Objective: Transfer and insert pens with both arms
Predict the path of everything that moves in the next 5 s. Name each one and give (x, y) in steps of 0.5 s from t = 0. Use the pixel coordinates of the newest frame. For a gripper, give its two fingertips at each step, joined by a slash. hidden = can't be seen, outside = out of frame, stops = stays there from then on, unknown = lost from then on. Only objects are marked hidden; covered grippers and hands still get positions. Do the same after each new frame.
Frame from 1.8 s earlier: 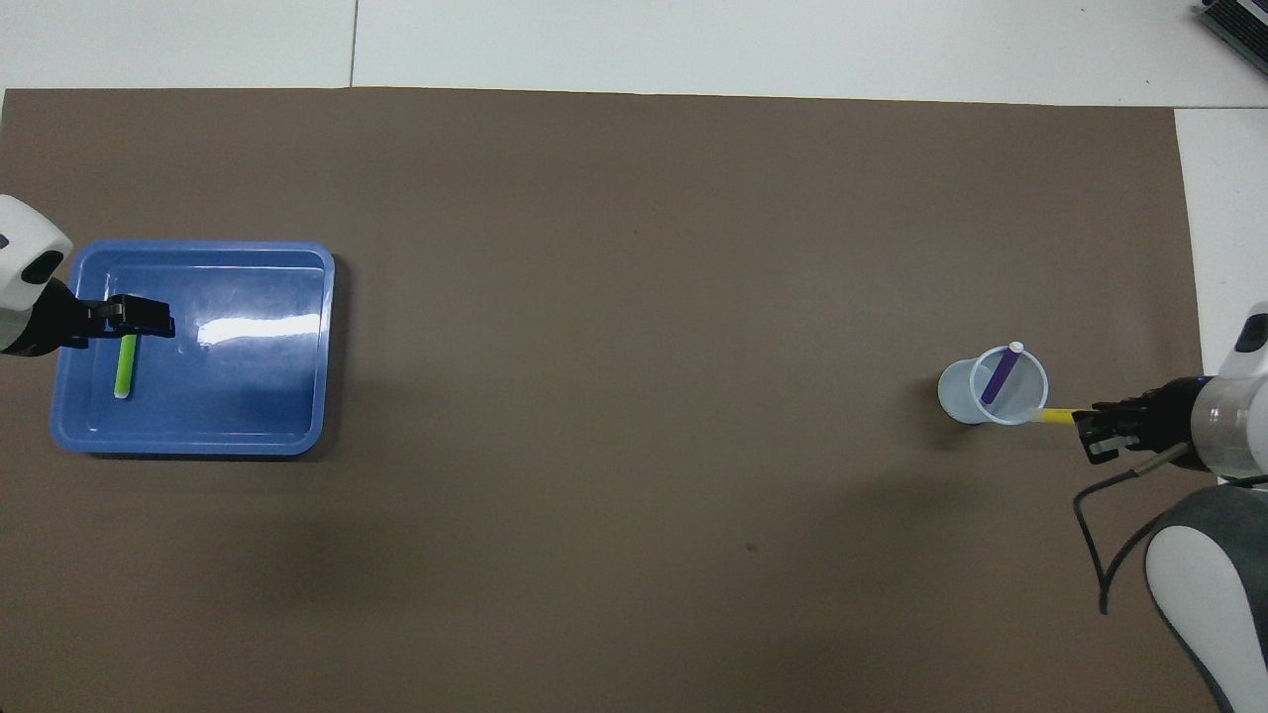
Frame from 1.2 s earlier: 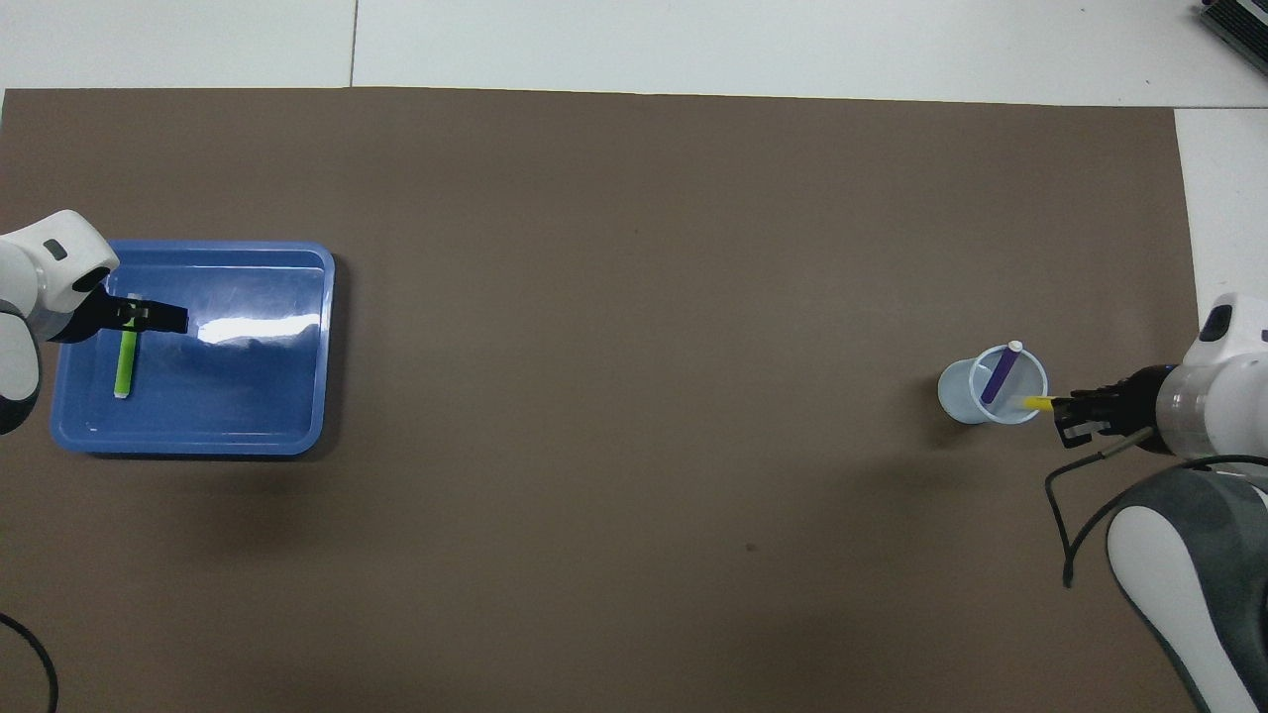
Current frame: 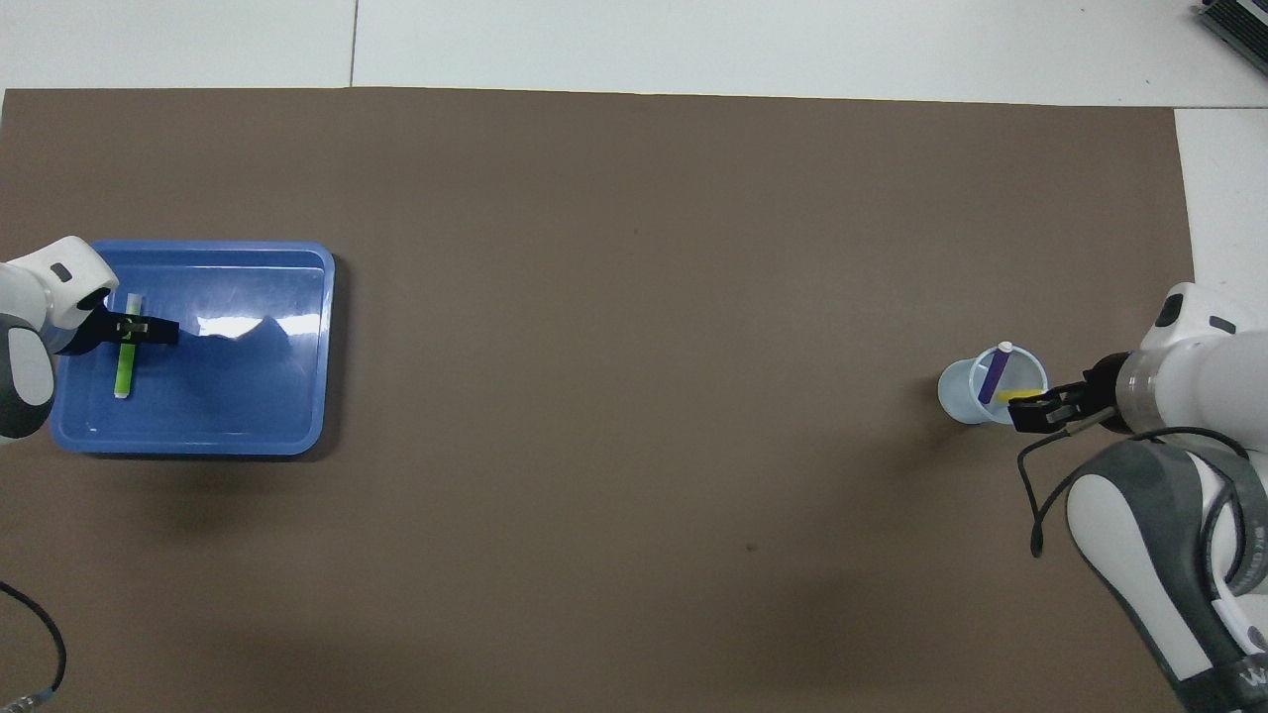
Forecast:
green pen: (127, 347) (139, 346) (149, 345) (218, 335) (336, 330) (481, 333) (588, 335) (670, 334) (704, 355) (723, 370) (731, 380)
robot's left gripper: (169, 334)/(106, 330) (152, 330)/(132, 329) (153, 330)/(139, 331) (197, 303)/(184, 309) (337, 298)/(328, 310) (474, 313)/(468, 329) (576, 327)/(574, 343) (643, 324)/(644, 342) (679, 343)/(680, 362) (695, 357)/(695, 376) (703, 371)/(703, 390)
robot's right gripper: (1087, 378)/(1017, 405) (1127, 366)/(1047, 397) (1097, 369)/(1021, 394) (1016, 378)/(954, 398) (934, 382)/(888, 405) (866, 392)/(832, 418) (800, 399)/(770, 424) (780, 406)/(748, 419) (762, 397)/(727, 405) (757, 384)/(729, 390) (752, 373)/(731, 376)

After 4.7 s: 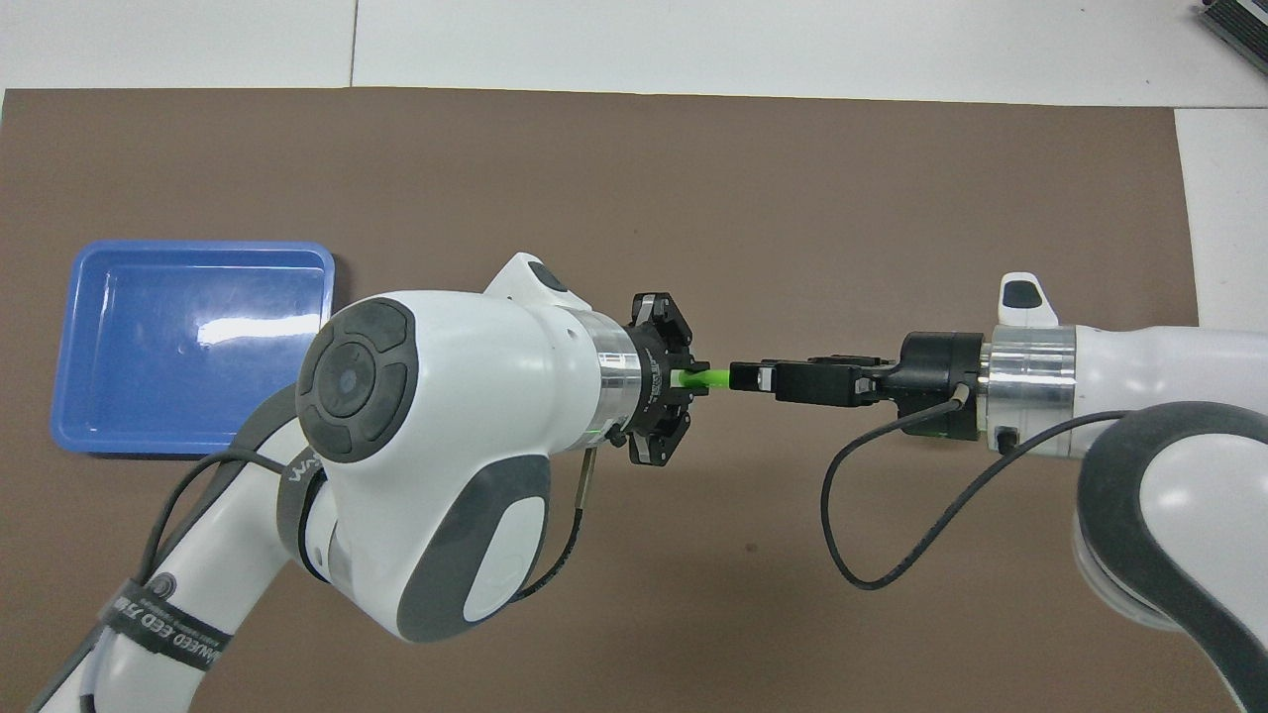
green pen: (729, 378) (733, 382) (727, 380) (725, 381) (727, 382) (745, 385) (837, 381) (960, 379) (1034, 385) (1041, 388) (1028, 387)
robot's left gripper: (700, 366)/(699, 384) (703, 370)/(702, 389) (698, 367)/(697, 385) (696, 367)/(695, 386) (695, 357)/(694, 397) (639, 290)/(642, 390) (449, 230)/(439, 328) (285, 229)/(254, 321) (185, 246)/(137, 328) (140, 285)/(69, 346) (118, 333)/(22, 364)
robot's right gripper: (760, 374)/(731, 378) (743, 376)/(726, 378) (735, 376)/(724, 378) (732, 377)/(723, 378) (732, 380)/(724, 381) (749, 382)/(739, 384) (847, 374)/(835, 379) (995, 372)/(981, 378) (1068, 375)/(1052, 382) (1075, 377)/(1059, 383) (1056, 376)/(1040, 382)

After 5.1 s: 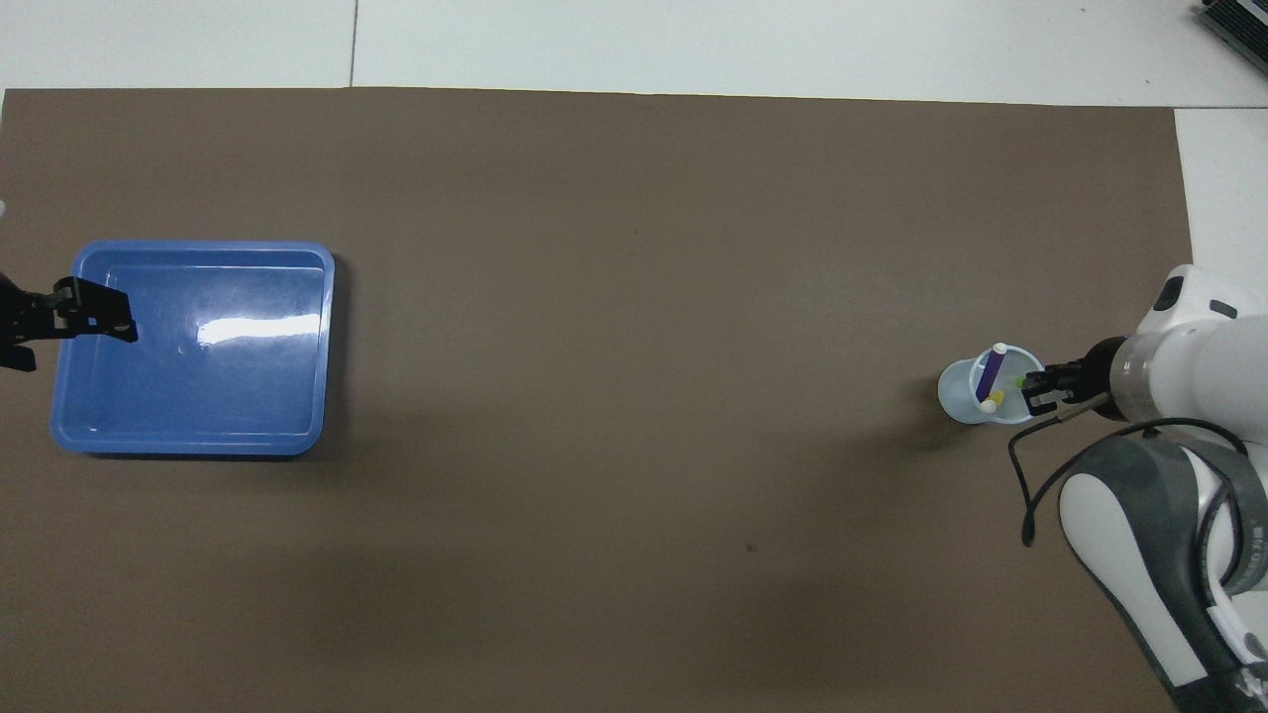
green pen: (1024, 386) (1007, 387) stops
robot's left gripper: (125, 330)/(29, 358) (138, 324)/(41, 344) (137, 346)/(33, 355) (159, 323)/(64, 333) (151, 321)/(54, 332) stops
robot's right gripper: (1048, 373)/(1033, 379) (1023, 368)/(1009, 373) (1040, 363)/(988, 379) (1065, 352)/(990, 375) (1113, 323)/(1029, 348) (1158, 304)/(1066, 330) (1180, 294)/(1084, 319) (1210, 299)/(1109, 323) (1225, 320)/(1119, 327) (1190, 318)/(1084, 327) (1192, 321)/(1087, 327)

